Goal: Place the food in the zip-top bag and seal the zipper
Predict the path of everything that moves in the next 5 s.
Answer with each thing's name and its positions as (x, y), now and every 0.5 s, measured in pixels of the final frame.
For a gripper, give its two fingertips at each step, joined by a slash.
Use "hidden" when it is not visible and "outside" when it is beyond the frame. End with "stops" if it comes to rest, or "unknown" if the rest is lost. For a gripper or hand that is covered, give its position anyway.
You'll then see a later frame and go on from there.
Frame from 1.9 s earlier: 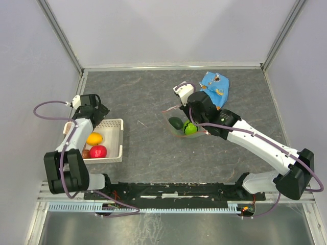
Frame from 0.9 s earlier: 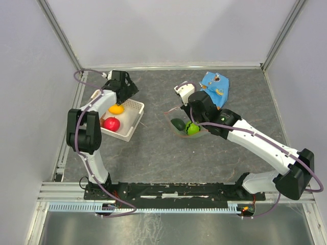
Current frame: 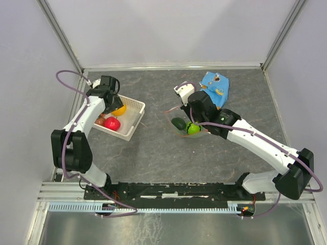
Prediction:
red apple: (112, 124) (113, 124) (115, 125) (120, 122) (129, 115) (145, 116) (163, 121) (174, 122) (174, 122) (172, 125) (174, 129)
small green toy watermelon: (193, 128) (193, 128) (193, 128) (193, 129) (192, 130) (192, 132) (192, 135) stops
robot's left gripper: (101, 116)/(116, 108) (103, 125)/(118, 118) (108, 128)/(122, 122) (110, 127)/(123, 121) (119, 115)/(133, 110) (136, 110)/(148, 111) (161, 112)/(169, 122) (173, 115)/(182, 126) (169, 114)/(181, 124) (168, 117)/(180, 126) (166, 119)/(178, 129)
robot's right gripper: (190, 109)/(190, 109) (189, 109)/(189, 109) (189, 109)/(189, 109) (189, 109)/(189, 109) (190, 109)/(190, 109) (189, 109)/(189, 109) (187, 113)/(187, 113) stops

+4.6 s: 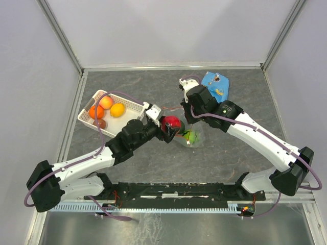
clear zip-top bag: (186, 127) (185, 128) (183, 128) (180, 128) (177, 128) (180, 128) (184, 130) (188, 129) (194, 128) stops
red apple: (171, 125) (175, 130) (179, 135) (178, 133) (175, 130) (179, 130) (183, 129) (189, 128) (197, 126) (199, 126) (195, 127)
dark green avocado: (179, 128) (178, 128) (177, 127) (169, 129) (159, 131) (166, 131) (175, 130) (180, 129) (189, 128) (190, 129) (186, 130)
small green toy watermelon: (192, 137) (191, 137) (190, 137) (181, 139) (171, 141) (178, 143) (185, 144) (192, 143) (202, 140) (205, 140) (200, 141)
robot's left gripper: (167, 117)/(179, 127) (165, 119)/(178, 128) (157, 120)/(171, 125) (161, 128)/(167, 129) (168, 116)/(168, 116) (169, 126)/(169, 126) (169, 122)/(169, 122) (157, 114)/(168, 116) (132, 103)/(147, 101) (115, 105)/(129, 99) (112, 107)/(127, 104)
robot's right gripper: (186, 115)/(186, 115) (186, 115)/(186, 115) (186, 115)/(186, 115) (186, 115)/(186, 115) (194, 113)/(194, 113) (192, 118)/(192, 118) (197, 115)/(197, 115) (198, 115)/(198, 115) (202, 112)/(202, 112) stops

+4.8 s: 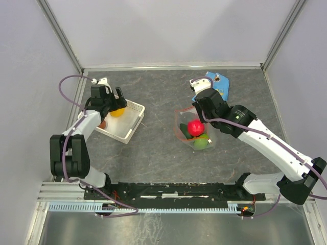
yellow lemon: (118, 110) (120, 112) (120, 117) (123, 120) (128, 124) (131, 126) (131, 128) (127, 129) (126, 126) (137, 114) (160, 112)
robot's left gripper: (112, 106)/(126, 102) (113, 108)/(127, 106) (116, 112)/(129, 108) (112, 116)/(125, 110) (122, 120)/(135, 115) (127, 122)/(141, 119) (121, 123)/(136, 123) (121, 130)/(135, 130) (122, 128)/(134, 128) (131, 115)/(143, 115) (155, 105)/(164, 111)
robot's right gripper: (202, 111)/(202, 111) (199, 112)/(199, 112) (199, 112)/(199, 112) (198, 112)/(198, 112) (198, 113)/(198, 113) (199, 113)/(199, 113) (201, 116)/(201, 116) (200, 116)/(200, 116) (200, 116)/(200, 116) (199, 114)/(199, 114) (197, 115)/(197, 115)

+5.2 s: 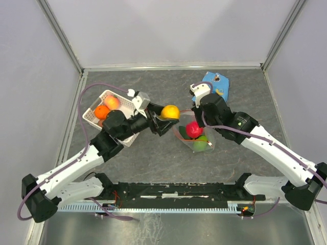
clear zip-top bag: (194, 131) (194, 132) (194, 132) (192, 131) (192, 131) (191, 132) (190, 131) (186, 129) (185, 127) (183, 116) (181, 111)
red apple: (194, 130) (194, 130) (194, 129) (195, 129) (196, 128) (196, 128) (194, 128) (188, 127) (187, 126) (187, 116) (186, 110)
yellow lemon: (170, 113) (180, 119) (184, 123) (184, 132) (184, 139) (186, 140) (184, 140) (176, 136) (174, 134) (174, 122) (174, 117)
dark green avocado: (185, 133) (185, 134) (186, 133) (186, 130) (187, 128) (186, 129) (184, 129) (179, 128) (178, 126) (176, 113) (175, 109)
small green toy watermelon: (200, 143) (199, 143) (199, 143) (199, 143) (200, 143) (202, 142) (200, 142) (188, 143) (183, 143) (183, 131) (184, 126)
robot's left gripper: (170, 108)/(178, 119) (181, 113)/(189, 124) (180, 115)/(189, 125) (174, 113)/(186, 125) (169, 114)/(182, 124) (163, 125)/(172, 128) (169, 132)/(169, 132) (173, 119)/(173, 119) (173, 117)/(173, 117) (174, 106)/(174, 106) (166, 96)/(166, 96)
robot's right gripper: (196, 115)/(196, 115) (194, 116)/(194, 116) (194, 116)/(194, 116) (194, 116)/(194, 116) (194, 116)/(194, 116) (194, 116)/(194, 116) (194, 116)/(194, 116) (201, 116)/(201, 116) (201, 116)/(201, 116) (197, 108)/(197, 108) (193, 98)/(193, 98)

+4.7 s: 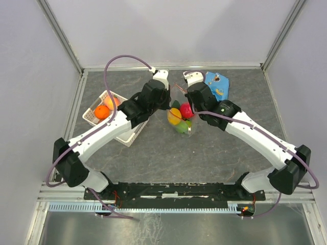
peach: (112, 103) (112, 103) hidden (112, 103) (112, 103) (113, 102) hidden hidden (138, 90) (163, 93) (169, 98)
dark green avocado: (176, 107) (174, 110) (173, 113) (173, 113) (174, 113) (175, 113) (175, 112) (175, 113) (174, 113) (173, 114) hidden
robot's left gripper: (170, 98)/(170, 98) (157, 96)/(162, 97) (125, 89)/(138, 87) (106, 103)/(121, 101) (103, 98)/(118, 102) (108, 100)/(121, 105) (112, 102)/(124, 106) (113, 96)/(127, 97) (136, 91)/(148, 96) (163, 91)/(173, 102) (168, 98)/(178, 109)
robot's right gripper: (196, 101)/(196, 101) (191, 99)/(191, 99) (188, 96)/(188, 96) (189, 97)/(189, 97) (190, 98)/(190, 98) (191, 99)/(191, 99) (191, 101)/(191, 101) (190, 99)/(190, 99) (187, 100)/(187, 100) stops

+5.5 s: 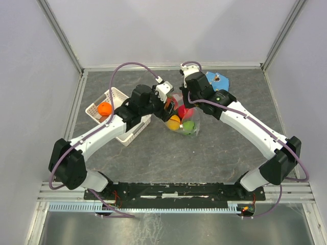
clear zip-top bag: (182, 116) (182, 116) (182, 116) (180, 114) (177, 109) (182, 109) (186, 112) stops
red apple: (185, 112) (186, 112) (185, 112) (181, 111) (177, 109) (185, 108) (190, 108) stops
yellow lemon: (173, 122) (173, 123) (173, 124) (172, 124) (166, 118) (175, 118) (182, 120) stops
peach: (170, 104) (177, 113) (186, 123) (185, 123) (182, 121) (189, 120) (193, 120) stops
dark green avocado: hidden hidden (174, 114) (171, 114) (167, 110) (173, 108) (179, 110) stops
small green toy watermelon: (188, 128) (188, 128) (188, 129) (184, 128) (176, 125) (186, 123) (195, 122) stops
robot's left gripper: (165, 102)/(176, 112) (164, 101)/(176, 113) (153, 99)/(168, 107) (158, 111)/(162, 112) (164, 98)/(164, 98) (156, 95)/(164, 96) (124, 90)/(139, 88) (97, 108)/(113, 102) (97, 113)/(112, 108) (100, 113)/(113, 109) (106, 103)/(119, 99)
robot's right gripper: (185, 99)/(185, 99) (185, 99)/(185, 99) (185, 98)/(185, 98) (185, 98)/(185, 98) (192, 94)/(192, 94) (192, 93)/(192, 93) (190, 93)/(190, 93) (189, 95)/(189, 95) stops

